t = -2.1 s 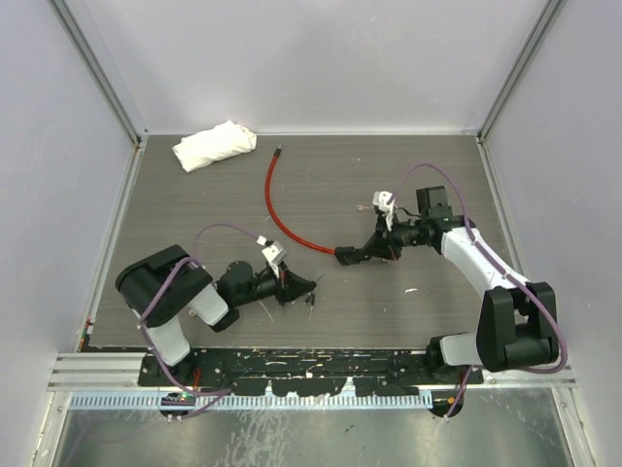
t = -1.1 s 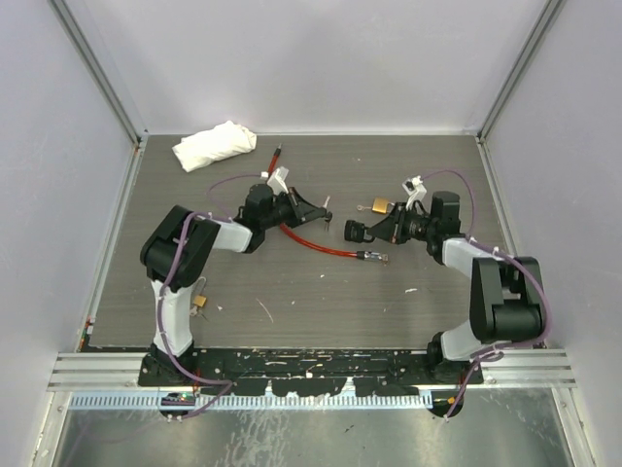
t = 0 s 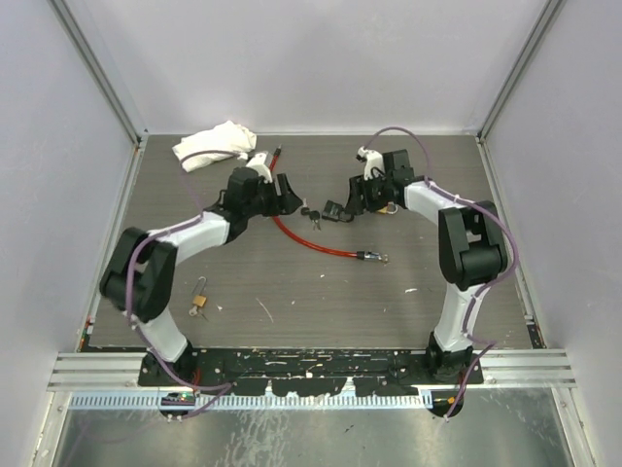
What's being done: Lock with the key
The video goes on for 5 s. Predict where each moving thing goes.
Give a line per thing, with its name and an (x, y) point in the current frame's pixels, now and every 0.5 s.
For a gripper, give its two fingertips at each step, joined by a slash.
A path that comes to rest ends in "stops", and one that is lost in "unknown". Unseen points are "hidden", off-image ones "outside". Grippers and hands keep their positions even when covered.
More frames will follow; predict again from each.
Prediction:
small long-shackle brass padlock with keys: (199, 297) (199, 297) (199, 297) (199, 297) (199, 297) (199, 297) (209, 291) (228, 288) (239, 281) stops
robot's left gripper: (282, 202)/(300, 201) (238, 246)/(267, 247) (215, 274)/(243, 266) (197, 283)/(222, 262) (185, 292)/(203, 264) (189, 307)/(198, 290) (203, 301)/(208, 291) (233, 293)/(239, 285) (246, 286)/(256, 278) (222, 294)/(243, 282) (221, 292)/(244, 278)
robot's right gripper: (346, 211)/(360, 206) (355, 205)/(367, 189) (355, 242)/(362, 222) (355, 243)/(362, 223) (355, 244)/(361, 225) (355, 245)/(361, 227) stops

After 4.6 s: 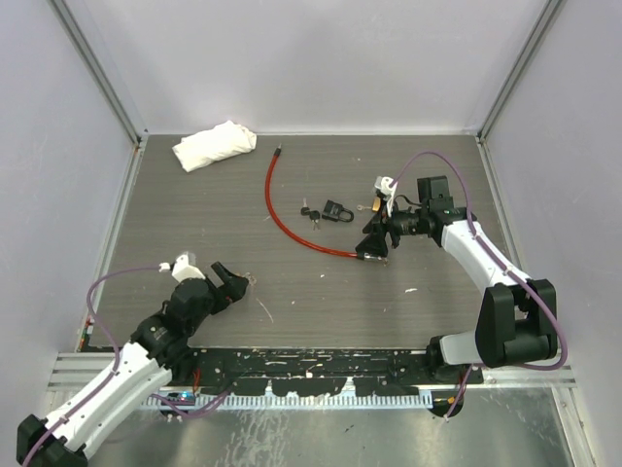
small long-shackle brass padlock with keys: (236, 280) (235, 280) (234, 280) (233, 280) (232, 282) (232, 282) (232, 283) (232, 283) (252, 278) (278, 272) (303, 261)
robot's left gripper: (220, 294)/(245, 279) (217, 294)/(243, 280) (210, 291)/(242, 281) (205, 293)/(237, 282) (208, 289)/(231, 279) (217, 284)/(234, 278) (227, 280)/(242, 275) (233, 275)/(242, 272) (242, 276)/(251, 275) (280, 263)/(287, 263) (308, 252)/(316, 253)
robot's right gripper: (357, 248)/(363, 231) (357, 248)/(364, 231) (357, 249)/(364, 232) (357, 249)/(364, 232) (357, 250)/(364, 233) (358, 250)/(364, 233) (358, 249)/(364, 232) (358, 250)/(364, 233) (355, 252)/(360, 236) (337, 260)/(341, 247) (326, 262)/(330, 251)

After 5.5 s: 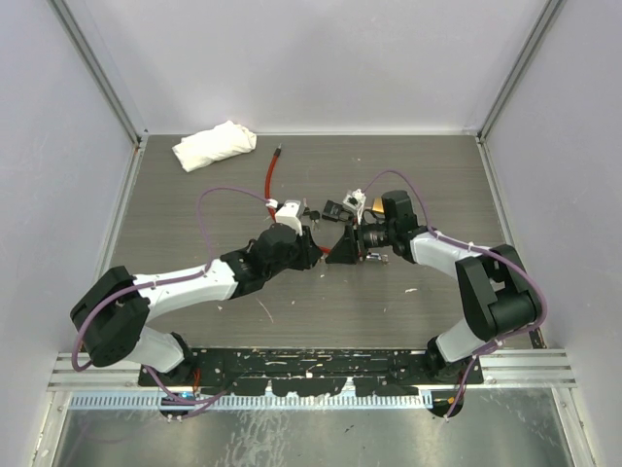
robot's left gripper: (312, 250)/(320, 251) (313, 252)/(321, 253) (306, 245)/(326, 247) (292, 253)/(311, 252) (270, 281)/(280, 268) (268, 263)/(289, 276) (282, 258)/(296, 286) (296, 253)/(303, 275) (298, 265)/(302, 278) (300, 267)/(303, 279) (301, 270)/(302, 272)

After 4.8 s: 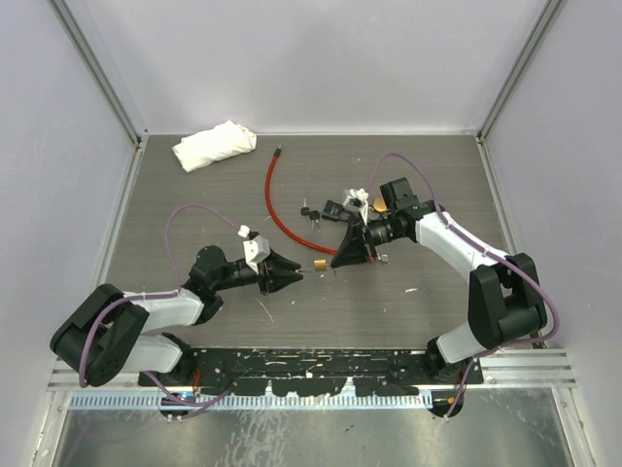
small long-shackle brass padlock with keys: (315, 267) (312, 270) (312, 278) (317, 275) (322, 268) (324, 266) (327, 269) (328, 272) stops
robot's left gripper: (300, 267)/(303, 275) (299, 272)/(299, 273) (295, 280)/(296, 281) (307, 286)/(307, 288) (308, 271)/(309, 272) (309, 269)/(310, 270) (313, 274)/(313, 276) (313, 275)/(314, 276) (313, 275)/(314, 277) (313, 275)/(314, 277) (319, 278)/(320, 279)
robot's right gripper: (331, 264)/(331, 264) (333, 269)/(331, 258) (348, 284)/(343, 248) (346, 294)/(335, 259) (343, 290)/(333, 255) (342, 292)/(332, 259) (337, 290)/(329, 266) (334, 280)/(330, 268) (332, 276)/(331, 271) stops

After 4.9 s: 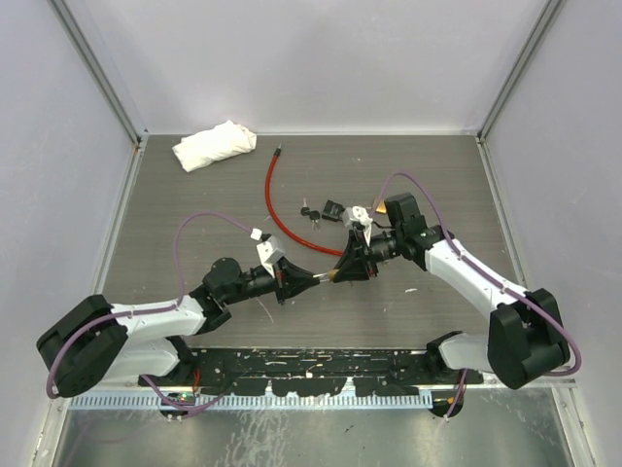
small long-shackle brass padlock with keys: (329, 275) (329, 276) (332, 269) (344, 255) (357, 240) (368, 229) (383, 222) (398, 215) (413, 210) (422, 220) (422, 226)
robot's left gripper: (319, 278)/(320, 279) (321, 279)/(322, 280) (316, 267)/(326, 286) (278, 264)/(300, 277) (270, 277)/(295, 285) (271, 282)/(296, 289) stops
robot's right gripper: (331, 279)/(330, 274) (330, 280)/(330, 275) (334, 272)/(333, 267) (350, 257)/(349, 252) (362, 243)/(362, 239) (370, 231)/(371, 227) (380, 222)/(383, 219) (392, 218)/(396, 215) (411, 211)/(415, 210) (423, 218)/(427, 218) (422, 219)/(434, 220)

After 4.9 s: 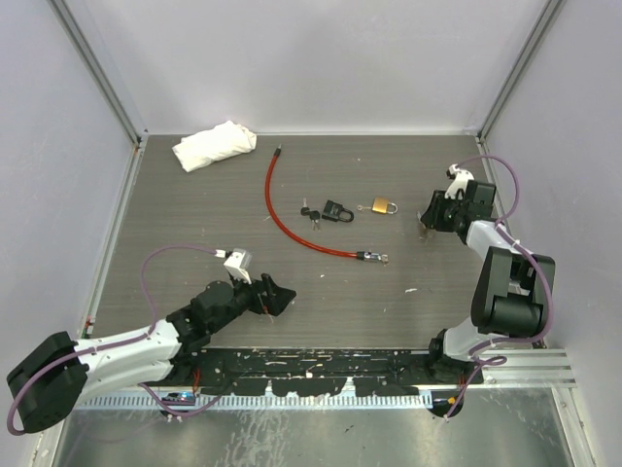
robot's left gripper: (270, 284)/(294, 290) (270, 283)/(294, 290) (269, 284)/(294, 291) (269, 286)/(294, 293) (269, 288)/(294, 294) (269, 289)/(294, 295) (269, 287)/(294, 293) (269, 287)/(293, 293) (267, 286)/(292, 292) (267, 276)/(292, 286) (274, 241)/(299, 270)
robot's right gripper: (423, 219)/(433, 220) (421, 212)/(436, 212) (398, 218)/(407, 210) (360, 247)/(366, 235) (347, 255)/(353, 243) (345, 258)/(351, 247) (345, 254)/(347, 249) (343, 257)/(345, 254) (339, 259)/(340, 256) (339, 256)/(340, 254) (339, 253)/(340, 251)

